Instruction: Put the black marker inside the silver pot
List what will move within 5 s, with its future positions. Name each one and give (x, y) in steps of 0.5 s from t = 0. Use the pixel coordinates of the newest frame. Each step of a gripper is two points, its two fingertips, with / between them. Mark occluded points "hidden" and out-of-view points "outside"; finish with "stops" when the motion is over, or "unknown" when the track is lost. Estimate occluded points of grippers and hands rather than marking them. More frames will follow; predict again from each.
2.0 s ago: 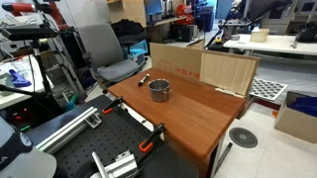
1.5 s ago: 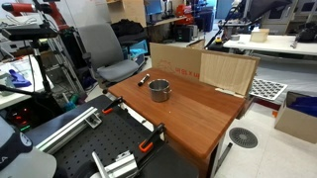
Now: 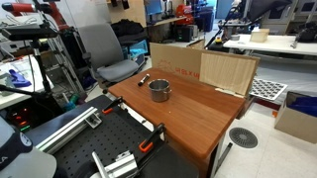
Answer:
black and white marker: (144, 80) (144, 80) (144, 80) (144, 80) (144, 80) (144, 80) (145, 80) (148, 80) (147, 79) (146, 75) (147, 71)
gripper: (127, 8)/(116, 6) (134, 30)/(125, 26) (142, 48)/(133, 44) (148, 62)/(140, 60) (152, 72)/(143, 72) (152, 75)/(141, 75) (154, 80)/(143, 82) (153, 81)/(148, 82) (152, 81)/(151, 81) (151, 79)/(151, 79) (152, 74)/(152, 74)

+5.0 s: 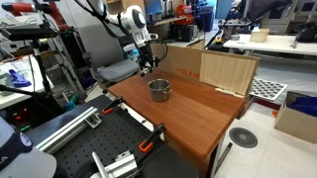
black and white marker: (147, 71) (150, 61) (158, 58) (157, 62) (157, 66) (156, 70) (156, 69) (158, 74) (161, 78) (162, 81) (164, 82)
gripper: (152, 74)/(152, 74) (154, 63)/(154, 63) (163, 59)/(163, 59) (164, 66)/(164, 66) (164, 65)/(164, 65) (162, 69)/(162, 69) (162, 68)/(162, 68) (165, 70)/(165, 70) (166, 76)/(166, 76) (167, 82)/(166, 82) (171, 83)/(163, 82)

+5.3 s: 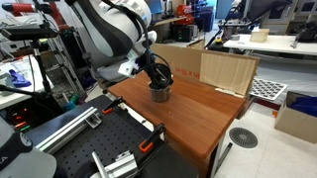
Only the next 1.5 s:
gripper: (172, 83)/(161, 80) (171, 79)/(160, 77) (161, 74)/(151, 71) (144, 61)/(136, 57)

